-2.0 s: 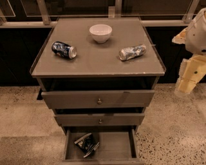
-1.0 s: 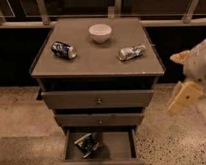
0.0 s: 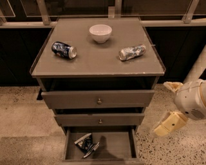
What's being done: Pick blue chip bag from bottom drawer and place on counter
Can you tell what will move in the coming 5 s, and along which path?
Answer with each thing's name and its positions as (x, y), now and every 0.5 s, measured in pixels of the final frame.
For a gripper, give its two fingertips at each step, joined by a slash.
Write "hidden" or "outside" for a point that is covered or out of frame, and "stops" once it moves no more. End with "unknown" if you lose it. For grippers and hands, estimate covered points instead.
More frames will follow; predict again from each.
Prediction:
robot gripper: (164, 84)/(153, 134) (161, 101)/(145, 145) (155, 120)/(136, 156) (155, 123)/(135, 157) (147, 130)/(128, 160) (140, 135)/(122, 161) (141, 137)/(122, 162) (131, 138)/(113, 161) (127, 139)/(110, 161) (123, 139)/(107, 162) (116, 136)/(104, 160)

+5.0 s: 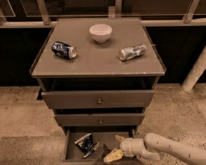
robot gripper: (116, 136)/(104, 160) (115, 136)/(104, 160) (114, 136)/(105, 161) (113, 135)/(103, 159) (112, 134)/(102, 157) (106, 133)/(96, 156) (105, 133)/(96, 156) (100, 133)/(92, 157) (98, 134)/(90, 157) (96, 134)/(88, 157) (95, 133)/(87, 156)

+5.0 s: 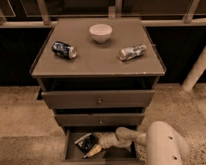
blue chip bag: (87, 145) (87, 145) (87, 144) (88, 142) (89, 141) (90, 141) (92, 142) (96, 140) (100, 139) stops
robot gripper: (95, 133)/(87, 156) (95, 133)/(87, 156) (94, 136)/(88, 153) (93, 139)/(88, 150) (92, 142)/(89, 147) (92, 142)/(89, 147) (94, 143)/(91, 147) (98, 141)/(95, 145) (102, 138)/(99, 142) (103, 138)/(100, 142) (103, 137)/(100, 141)

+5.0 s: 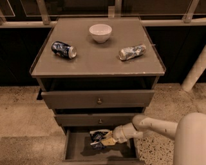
blue chip bag: (100, 139) (107, 136) (109, 134) (109, 133) (110, 130) (114, 121) (115, 118) (115, 114) (117, 105) (118, 91) (117, 86)
robot gripper: (103, 137)/(100, 141) (112, 133)/(108, 138) (114, 131)/(111, 136) (113, 129)/(110, 135) (114, 126)/(111, 132) (117, 119)/(114, 125) (117, 116)/(115, 122) (117, 113)/(115, 120) (118, 106)/(116, 113) (119, 93)/(117, 102) (118, 87)/(116, 97)

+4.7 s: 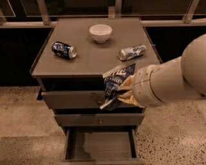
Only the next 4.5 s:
blue chip bag: (118, 87) (116, 86) (108, 76) (99, 61) (97, 53) (97, 50) (98, 48) (98, 50) (98, 56) (98, 60)
robot gripper: (118, 88)/(117, 97) (117, 87)/(116, 97) (111, 77)/(110, 86) (104, 62)/(103, 70) (102, 52)/(101, 61) (101, 48)/(100, 56) (101, 46)/(100, 54) (101, 46)/(100, 56) (100, 44)/(101, 61) (99, 43)/(101, 64)

